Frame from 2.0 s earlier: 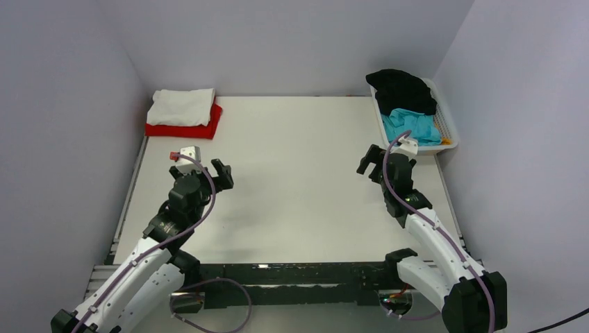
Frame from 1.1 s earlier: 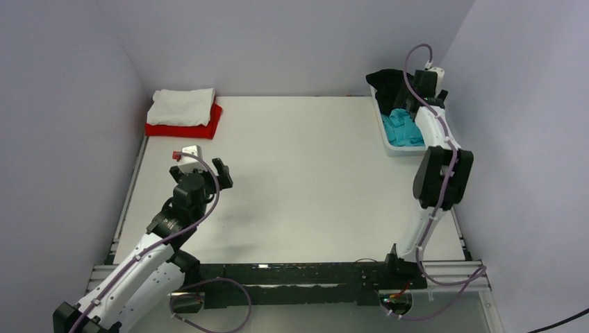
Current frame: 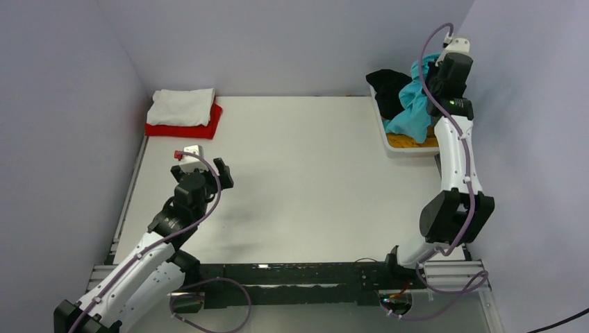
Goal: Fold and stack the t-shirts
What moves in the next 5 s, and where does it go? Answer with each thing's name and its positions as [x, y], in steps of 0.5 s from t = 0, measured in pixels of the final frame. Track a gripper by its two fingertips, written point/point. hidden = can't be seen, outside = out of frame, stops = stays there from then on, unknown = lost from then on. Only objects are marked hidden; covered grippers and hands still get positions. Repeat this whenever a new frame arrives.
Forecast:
teal t-shirt: [416, 103] [326, 107] [282, 140] [283, 175] [283, 175] [284, 174] [286, 174] [285, 169] [280, 156] [279, 145] [282, 168]
robot's left gripper: [200, 171]/[227, 166] [198, 177]/[225, 171] [196, 185]/[222, 177] [205, 199]/[228, 189] [236, 202]/[249, 199] [243, 201]/[243, 201] [242, 200]/[242, 200] [239, 191]/[239, 191] [217, 134]/[217, 134] [196, 98]/[196, 98] [218, 149]/[218, 149]
robot's right gripper: [431, 80]/[432, 80] [329, 68]/[330, 68] [317, 117]/[337, 120] [339, 151]/[364, 155] [333, 155]/[357, 158] [326, 152]/[346, 153] [324, 150]/[335, 148] [333, 141]/[334, 141] [359, 105]/[359, 105] [367, 88]/[367, 88] [327, 133]/[341, 134]

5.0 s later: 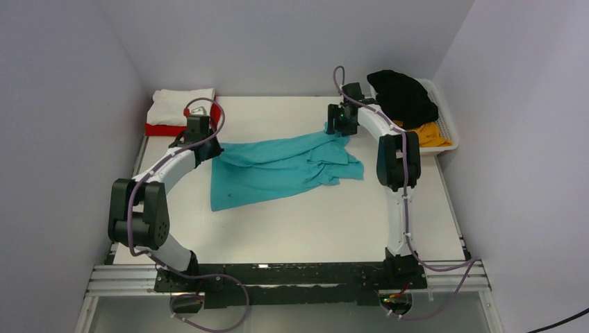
teal t-shirt: [283, 168] [283, 168] [283, 168] [283, 168] [283, 168] [283, 168] [279, 164] [273, 161] [279, 182] stops
robot's left gripper: [218, 150]/[218, 150] [221, 152]/[221, 152] [222, 152]/[222, 152] [222, 152]/[222, 152] [222, 152]/[222, 152] [222, 152]/[222, 152] [207, 131]/[207, 131] [180, 119]/[180, 119] [209, 173]/[209, 173] stops
robot's right gripper: [326, 133]/[341, 135] [334, 143]/[355, 145] [330, 155]/[348, 159] [326, 154]/[343, 158] [326, 152]/[340, 155] [337, 153]/[337, 153] [351, 127]/[352, 127] [369, 114]/[369, 114] [356, 180]/[367, 184] [345, 173]/[362, 178] [340, 171]/[350, 174]

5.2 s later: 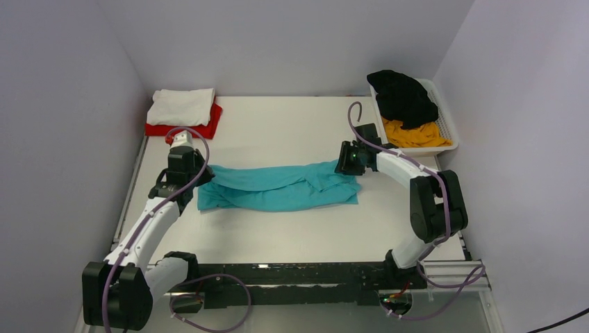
teal t-shirt: [280, 186] [280, 186] [280, 186] [280, 184] [279, 154] [278, 100] [288, 128] [297, 159] [300, 162] stops
robot's left gripper: [210, 169]/[210, 169] [210, 169]/[210, 169] [210, 169]/[210, 169] [207, 163]/[207, 163] [205, 128]/[205, 128] [172, 19]/[172, 19] [227, 176]/[229, 176] [216, 195]/[239, 187] [236, 170]/[257, 163] [235, 185]/[256, 178] [251, 161]/[271, 154]
robot's right gripper: [336, 170]/[344, 172] [345, 169]/[353, 171] [348, 172]/[349, 172] [358, 151]/[358, 151] [354, 118]/[354, 118] [375, 12]/[375, 12] [364, 153]/[365, 153] [357, 189]/[382, 197] [336, 167]/[357, 174] [337, 173]/[358, 180] [341, 169]/[363, 176]

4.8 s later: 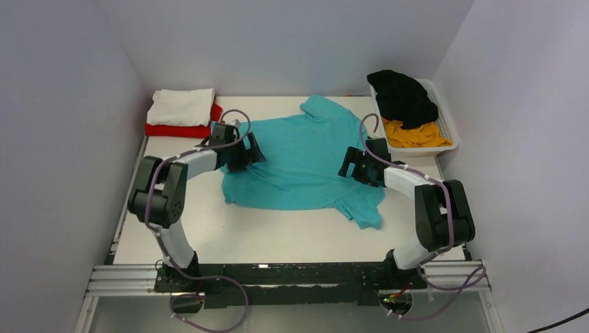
teal t-shirt: [303, 160] [303, 162] [303, 166] [303, 169] stops
robot's left gripper: [246, 168]/[265, 160] [245, 173]/[266, 167] [231, 178]/[254, 172] [208, 210]/[231, 199] [220, 218]/[230, 213] [226, 214]/[226, 214] [225, 214]/[225, 214] [224, 214]/[224, 214] [223, 215]/[223, 215] stops
robot's right gripper: [340, 173]/[362, 180] [343, 172]/[365, 180] [351, 169]/[375, 178] [357, 169]/[380, 179] [321, 219]/[346, 218] [326, 222]/[351, 222] [334, 218]/[343, 218] [345, 215]/[345, 215] [326, 219]/[326, 219] [315, 231]/[339, 225] [342, 230]/[364, 238]

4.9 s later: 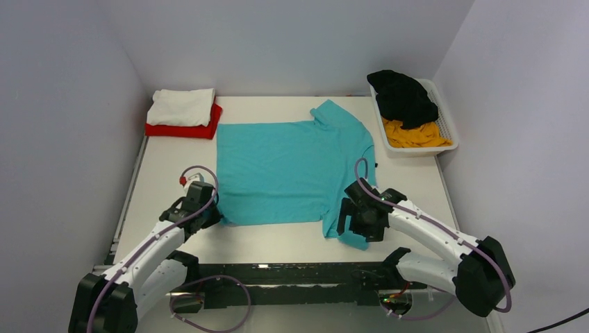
teal t-shirt: [300, 173] [300, 173] [300, 177] [300, 178] [299, 180] [299, 178] [299, 171] [299, 164] stops
robot's left gripper: [219, 216]/[219, 216] [219, 218]/[219, 218] [216, 225]/[216, 225] [215, 227]/[215, 227] [215, 227]/[215, 227] [210, 229]/[210, 229] [215, 197]/[215, 197] [212, 175]/[212, 175] [203, 169]/[221, 155] [228, 164]/[249, 154] [232, 180]/[253, 170]
robot's right gripper: [340, 233]/[365, 239] [345, 230]/[358, 235] [360, 244]/[360, 244] [347, 239]/[362, 242] [353, 251]/[355, 252] [359, 248]/[359, 248] [350, 193]/[350, 193] [347, 169]/[348, 169] [339, 147]/[356, 150] [318, 166]/[341, 166] [321, 154]/[344, 154]

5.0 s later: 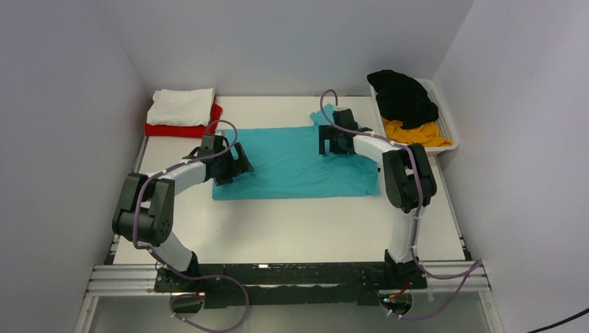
teal t-shirt: [298, 160] [297, 160] [297, 164] [298, 184] [298, 192] [298, 192] [298, 192] [298, 192] [298, 193] [298, 193] [298, 185]
robot's left gripper: [232, 180]/[252, 170] [230, 180]/[251, 171] [237, 172]/[257, 163] [232, 196]/[253, 187] [220, 192]/[243, 182] [203, 145]/[225, 135] [210, 160]/[224, 154] [218, 160]/[218, 160] [218, 163]/[218, 163] [217, 160]/[217, 160] [216, 148]/[216, 148]
robot's right gripper: [322, 151]/[345, 151] [325, 146]/[349, 145] [322, 167]/[345, 167] [327, 194]/[351, 196] [328, 175]/[353, 178] [321, 127]/[345, 131] [321, 126]/[344, 127] [320, 127]/[343, 127] [321, 133]/[340, 134] [335, 138]/[335, 138] [332, 122]/[332, 122]

